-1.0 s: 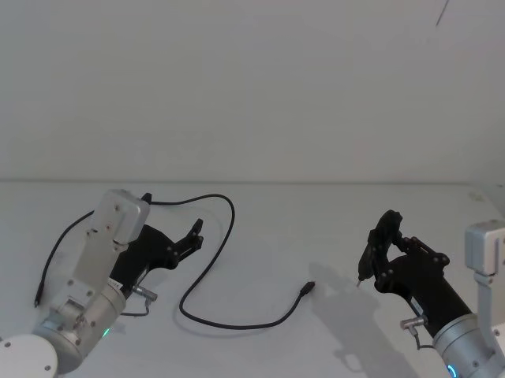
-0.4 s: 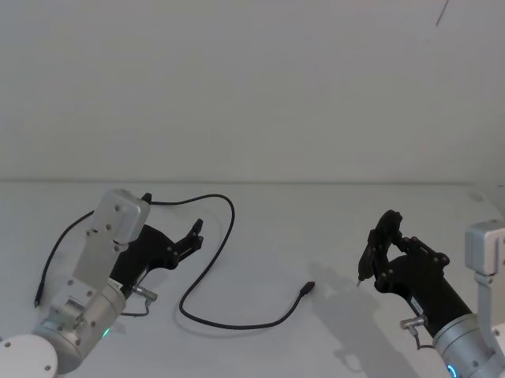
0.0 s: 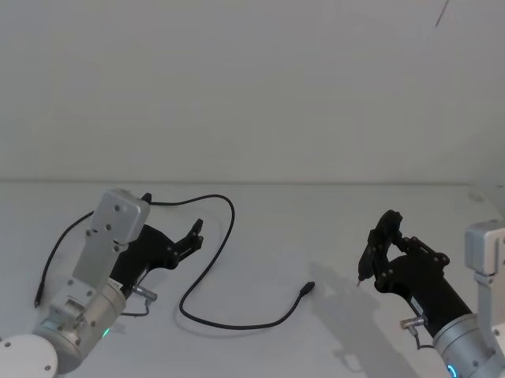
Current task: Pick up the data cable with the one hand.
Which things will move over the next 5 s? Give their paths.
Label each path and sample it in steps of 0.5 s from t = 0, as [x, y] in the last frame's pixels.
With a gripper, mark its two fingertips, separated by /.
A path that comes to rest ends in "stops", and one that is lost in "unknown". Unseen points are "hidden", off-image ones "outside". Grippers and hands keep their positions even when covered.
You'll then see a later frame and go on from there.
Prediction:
robot's left gripper: [151, 192]/[201, 220] [151, 192]/[201, 219] [139, 194]/[190, 215] [149, 204]/[197, 230] [172, 217]/[214, 252] [209, 239]/[243, 284] [232, 267]/[260, 317] [249, 281]/[276, 331] [256, 286]/[283, 336] [261, 293]/[285, 335] [267, 304]/[280, 325]

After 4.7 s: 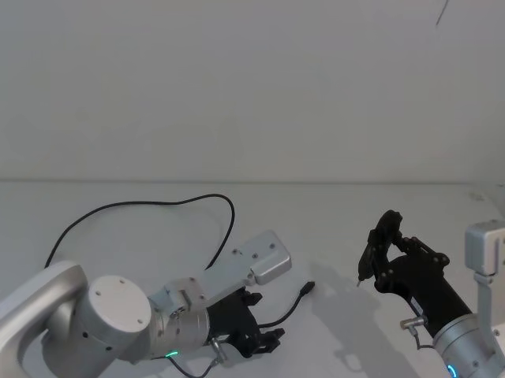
black data cable: [185, 258] [182, 256] [180, 255] [181, 251] [186, 251] [192, 248] [194, 248] stops
black voltage tester pen: [378, 245] [380, 239] [383, 233] [394, 198] [394, 172] [385, 168] [383, 171] [382, 175] [382, 180] [381, 184] [378, 187]
robot's left gripper: [264, 297]/[283, 331] [269, 309]/[276, 320] [268, 310]/[271, 314] [259, 297]/[261, 302] [268, 294]/[270, 299] [279, 292]/[280, 297] [282, 291]/[283, 296] stops
robot's right gripper: [375, 230]/[390, 226] [375, 230]/[390, 226] [379, 222]/[394, 218] [393, 179]/[408, 175] [391, 153]/[405, 148] [381, 153]/[394, 148] [378, 157]/[391, 151] [378, 159]/[391, 154] [378, 161]/[391, 157] [376, 164]/[390, 159] [373, 168]/[386, 163]

